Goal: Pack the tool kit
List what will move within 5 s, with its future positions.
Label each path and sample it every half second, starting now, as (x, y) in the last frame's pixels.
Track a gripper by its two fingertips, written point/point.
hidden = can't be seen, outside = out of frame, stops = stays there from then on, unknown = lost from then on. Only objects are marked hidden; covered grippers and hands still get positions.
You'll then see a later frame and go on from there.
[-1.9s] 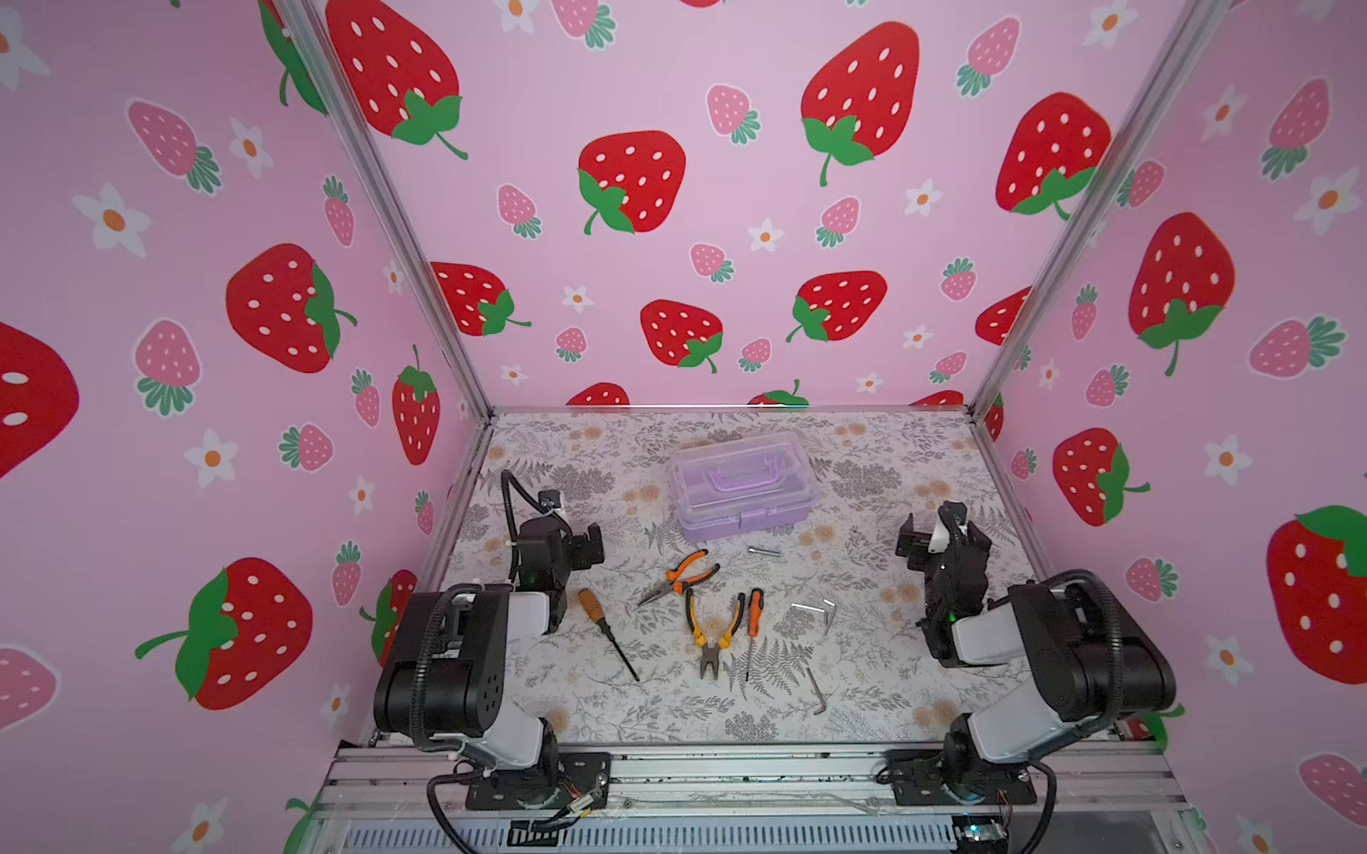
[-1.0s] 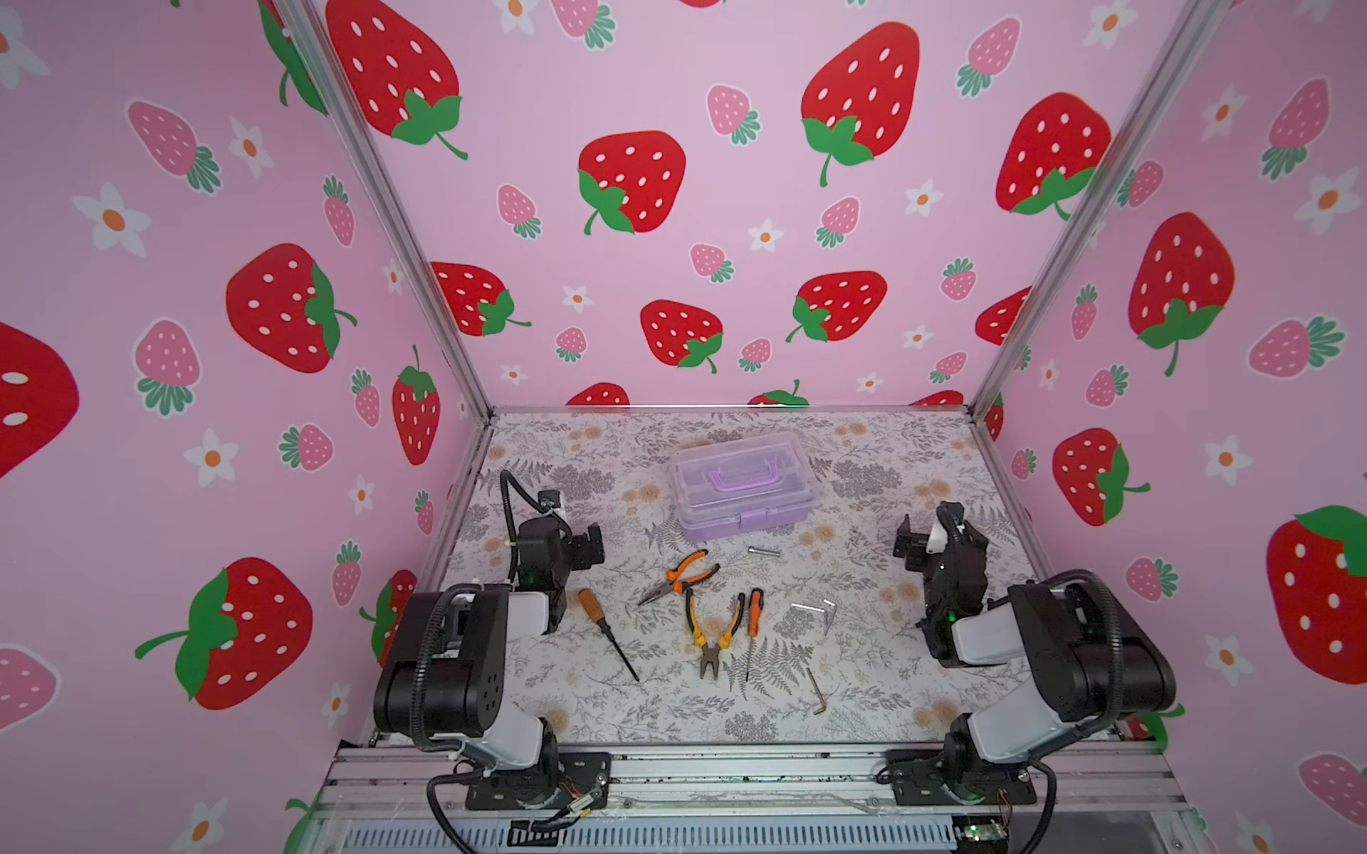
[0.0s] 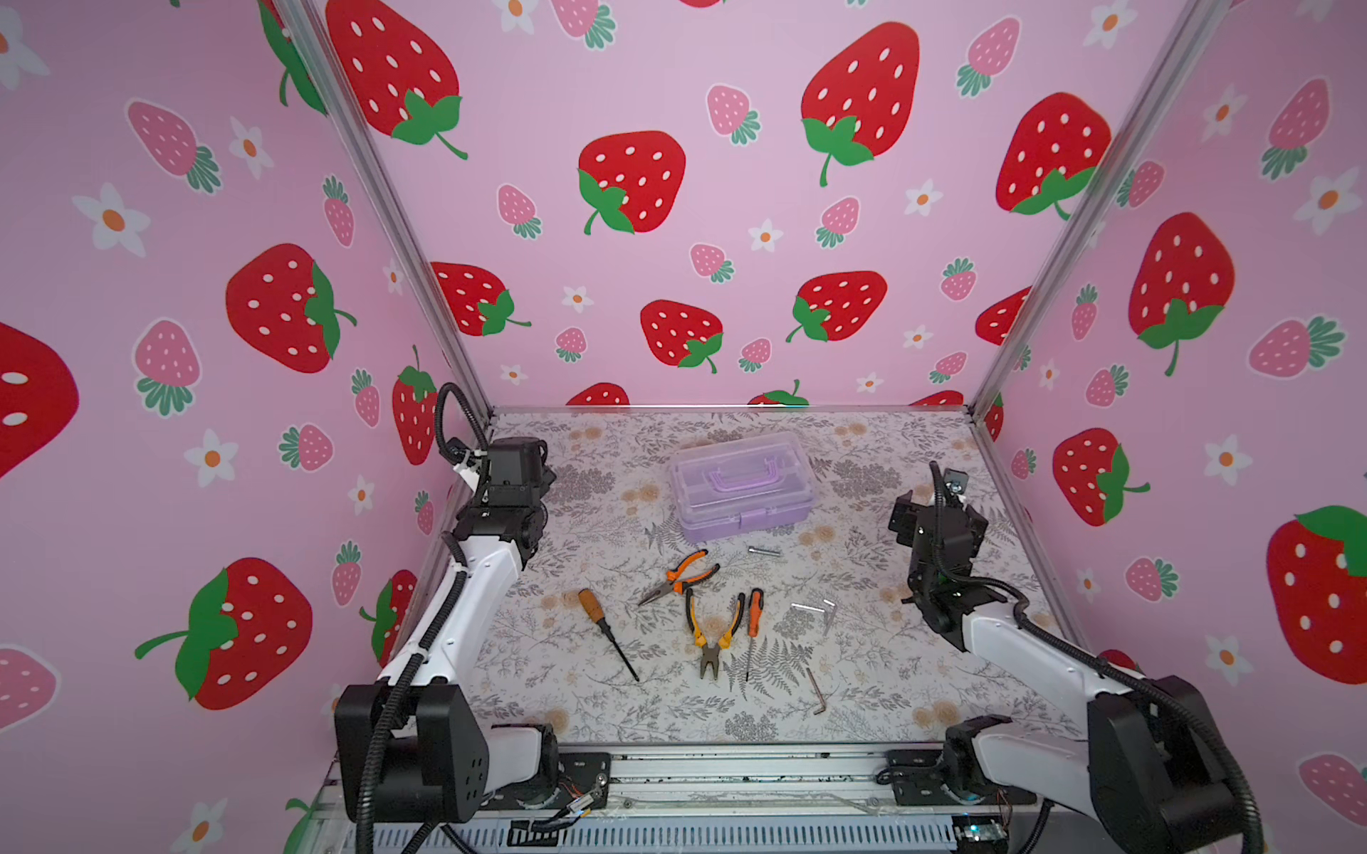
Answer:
purple toolbox with clear lid: (741, 487) (741, 487) (741, 487) (740, 484) (724, 474) (722, 474) (720, 478) (718, 478) stops
left gripper: (532, 468)/(555, 472) (574, 474)/(595, 486) (641, 480)/(656, 502) (671, 413)/(683, 435) (692, 408)/(703, 429) (715, 429)/(728, 453) (726, 431)/(731, 461) (735, 438)/(737, 468) (728, 436)/(731, 468) (711, 431)/(715, 463) (709, 431)/(713, 461)
right gripper: (899, 500)/(925, 504) (881, 526)/(879, 556) (857, 525)/(852, 557) (818, 500)/(811, 516) (788, 468)/(780, 478) (780, 448)/(771, 459) (771, 453)/(763, 463) (760, 472)/(767, 485) (758, 472)/(767, 489) (756, 472)/(765, 491) (753, 457)/(760, 476)

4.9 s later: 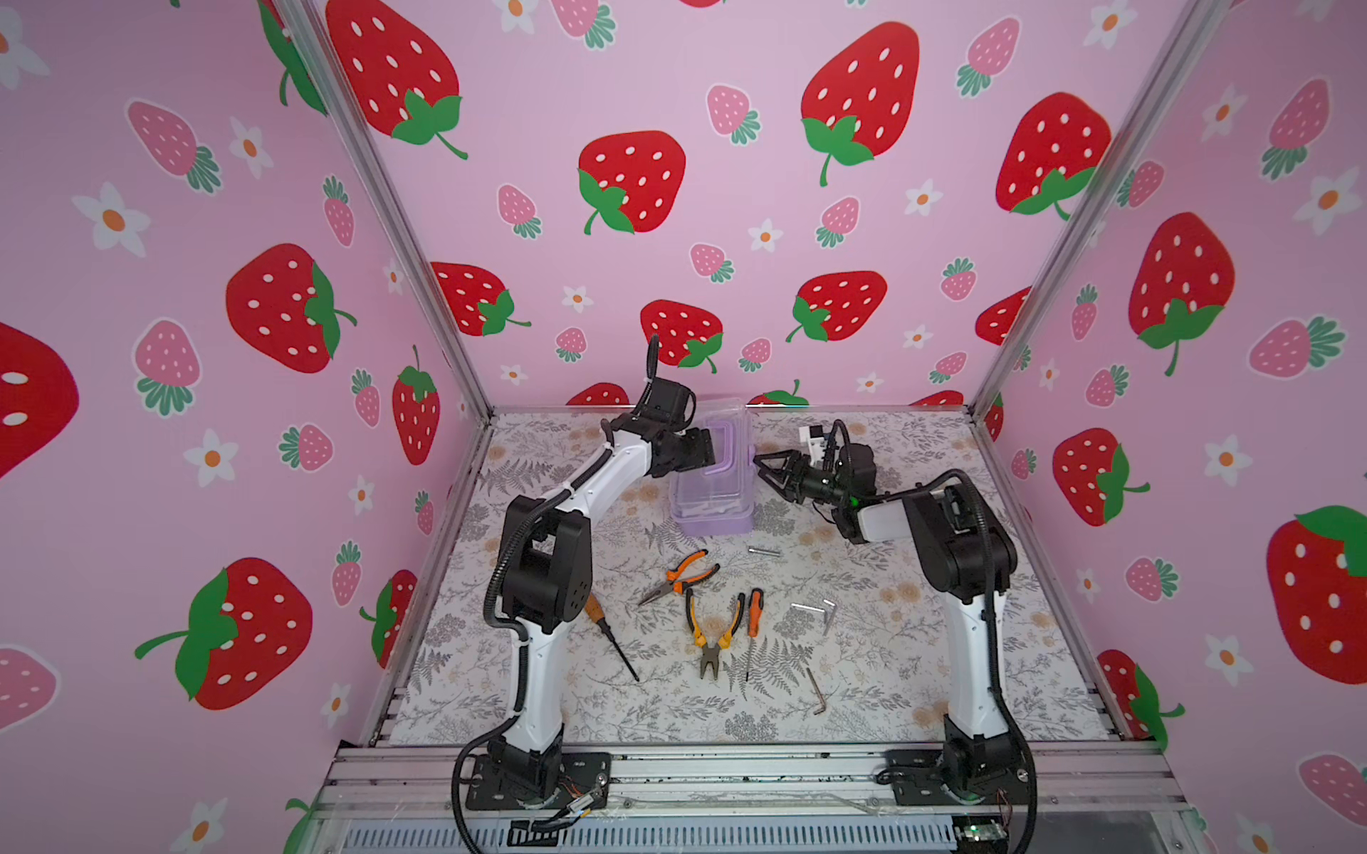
left gripper: (709, 431)/(713, 461) (707, 431)/(712, 461) (711, 435)/(714, 466) (710, 436)/(714, 468) (692, 427)/(705, 453) (683, 423)/(701, 446) (678, 421)/(692, 450) (689, 412)/(700, 447) (694, 430)/(699, 465) (708, 422)/(712, 454) (711, 425)/(715, 457)
right gripper: (754, 457)/(760, 476) (750, 457)/(757, 476) (755, 456)/(760, 469) (763, 458)/(767, 465) (777, 457)/(780, 465) (750, 453)/(752, 465) (737, 453)/(741, 464) (726, 451)/(730, 460) (741, 457)/(744, 464) (756, 461)/(758, 467) (758, 461)/(760, 468)

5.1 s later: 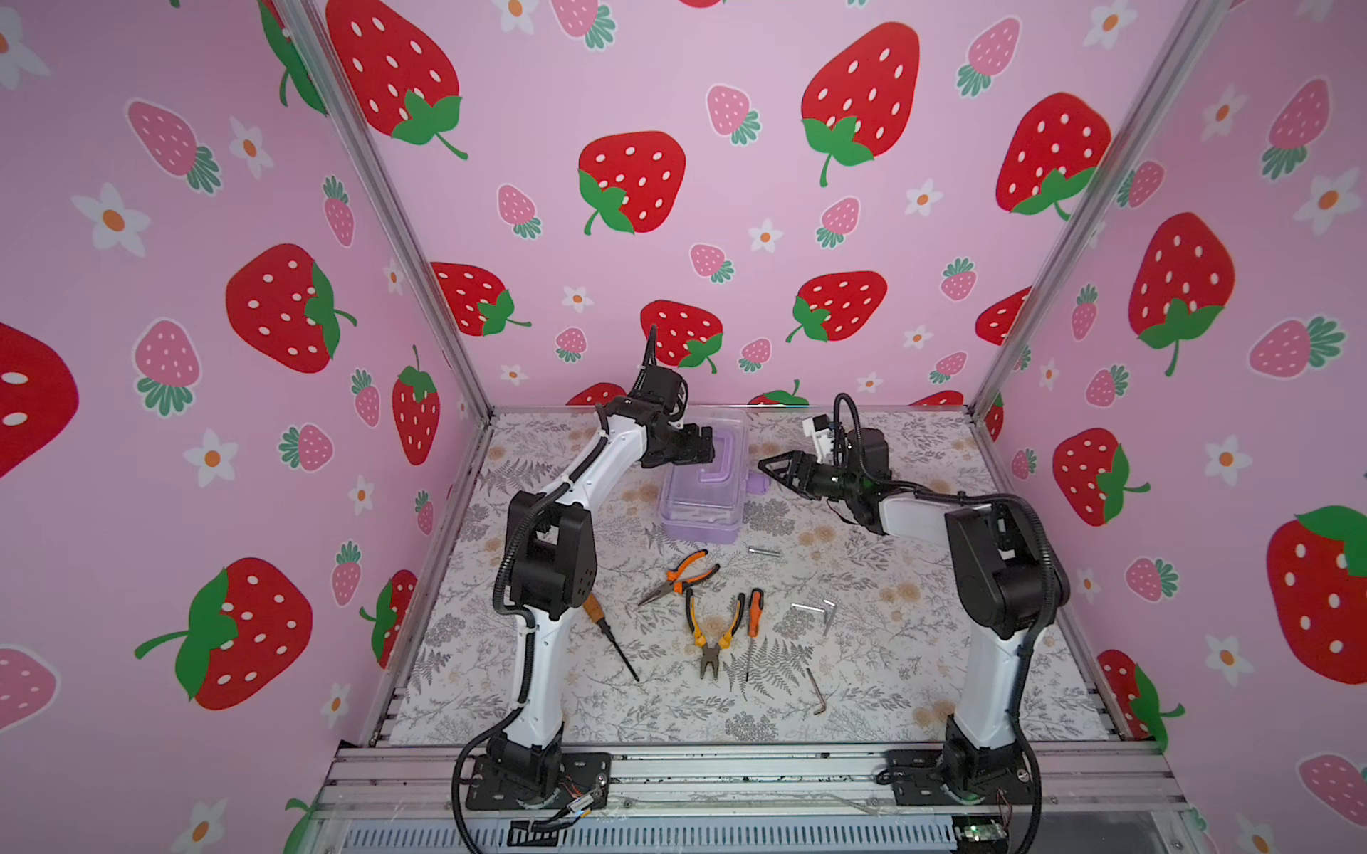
left gripper: (711, 427)/(715, 459) (715, 428)/(716, 460) (718, 429)/(717, 461) (717, 430)/(716, 462) (698, 423)/(707, 452) (672, 414)/(690, 439) (676, 402)/(691, 432) (680, 391)/(692, 426) (706, 413)/(707, 450) (737, 444)/(727, 483) (690, 437)/(686, 475)
right gripper: (758, 461)/(760, 468) (759, 464)/(761, 470) (760, 466)/(762, 472) (761, 466)/(763, 473) (760, 456)/(764, 465) (750, 446)/(752, 453) (739, 444)/(742, 455) (728, 442)/(732, 457) (726, 442)/(730, 456) stops

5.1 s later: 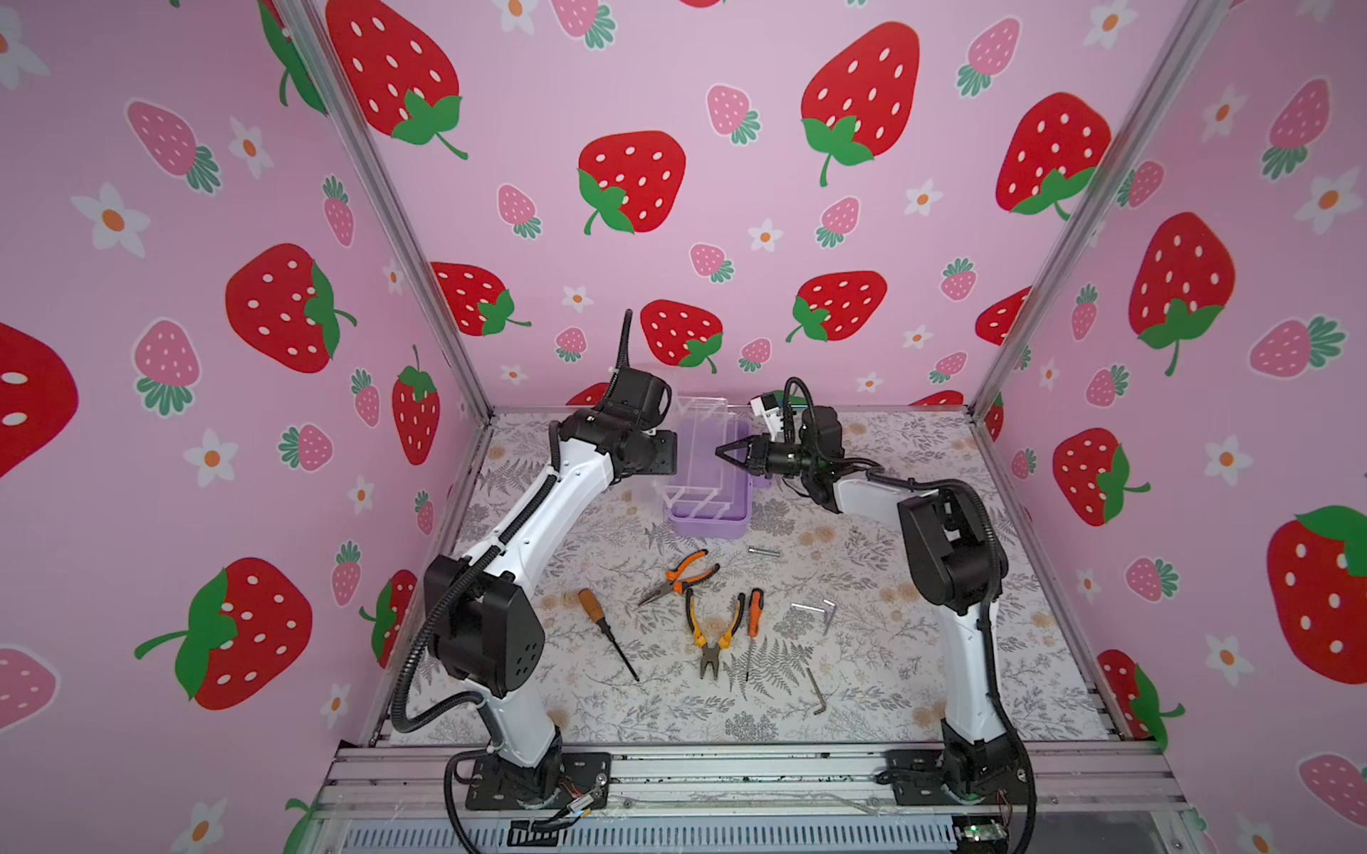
left gripper: (677, 433)/(675, 472) (622, 433)/(641, 457) (607, 444)/(632, 465) (613, 449)/(633, 472) (636, 485)/(649, 510) (660, 557)/(670, 579) (675, 583)/(683, 604) (664, 572)/(671, 594) stops
right gripper: (715, 446)/(718, 455) (739, 453)/(741, 459) (743, 463)/(745, 470) (748, 465)/(751, 473) (744, 486)/(748, 498) (713, 536)/(724, 557) (701, 555)/(713, 579) (694, 576)/(710, 600) stops

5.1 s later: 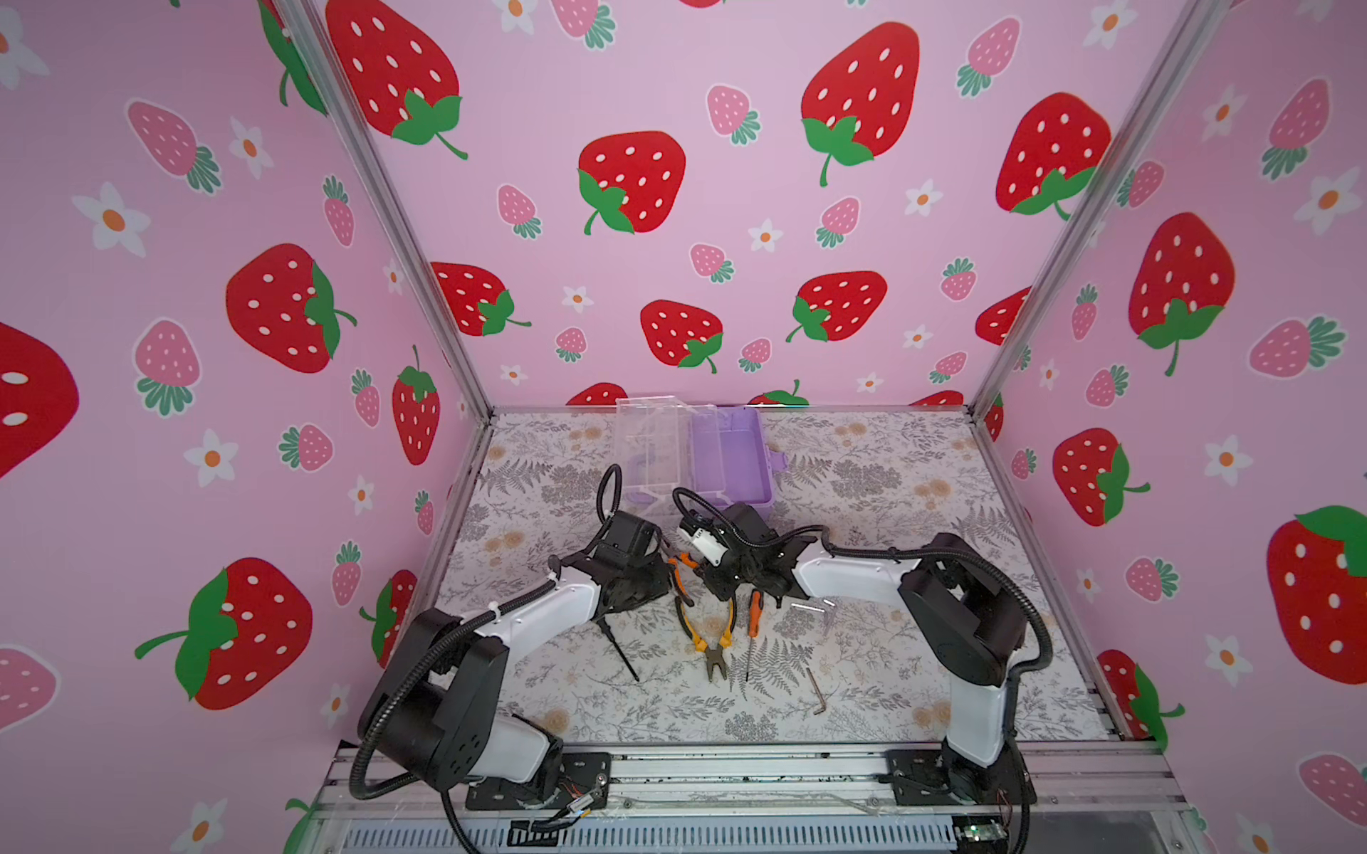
orange needle-nose pliers: (683, 568) (692, 550) (704, 531) (731, 508) (743, 493) (743, 472) (741, 456) (730, 464) (720, 472) stops
left gripper: (664, 564)/(671, 587) (678, 535)/(685, 559) (695, 512)/(701, 535) (721, 506)/(725, 532) (723, 499)/(728, 527) (676, 506)/(684, 534) (639, 513)/(650, 540) (643, 514)/(653, 541) (647, 515)/(656, 542) (654, 534)/(660, 562) (673, 581)/(677, 608)
right gripper: (694, 568)/(711, 591) (701, 545)/(717, 569) (712, 523)/(727, 547) (733, 504)/(748, 527) (742, 491)/(756, 515) (748, 471)/(756, 493) (749, 455)/(754, 477) (737, 458)/(743, 481) (724, 461)/(733, 485) (745, 425)/(756, 453) (760, 516)/(775, 548)

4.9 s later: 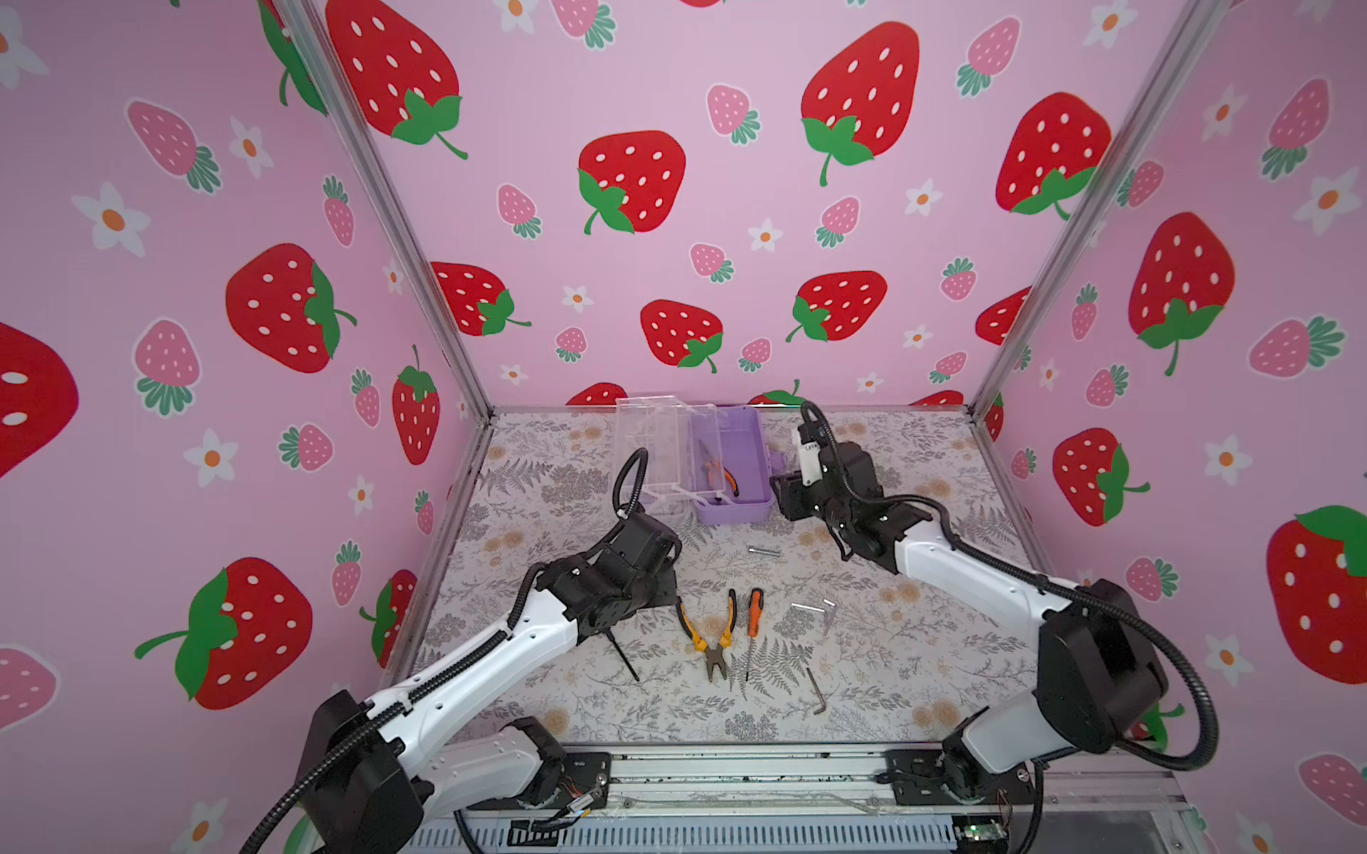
yellow and black pliers: (709, 636) (709, 636) (710, 636) (715, 636) (700, 624) (698, 619) (698, 619) (698, 619) (692, 612) stops
left gripper: (671, 572)/(675, 598) (683, 605)/(683, 633) (707, 628)/(698, 655) (725, 628)/(710, 653) (696, 598)/(685, 623) (666, 592)/(666, 617) (691, 639)/(684, 666) (703, 632)/(698, 656) (683, 609)/(685, 632) (672, 599)/(675, 623) (663, 594)/(665, 619)
right gripper: (771, 483)/(784, 515) (738, 596)/(759, 628) (760, 626)/(777, 662) (738, 642)/(755, 676) (701, 639)/(720, 669) (706, 581)/(726, 613) (695, 569)/(712, 596) (704, 573)/(721, 600) (717, 586)/(736, 612) (713, 593)/(732, 620) (701, 601)/(717, 629)

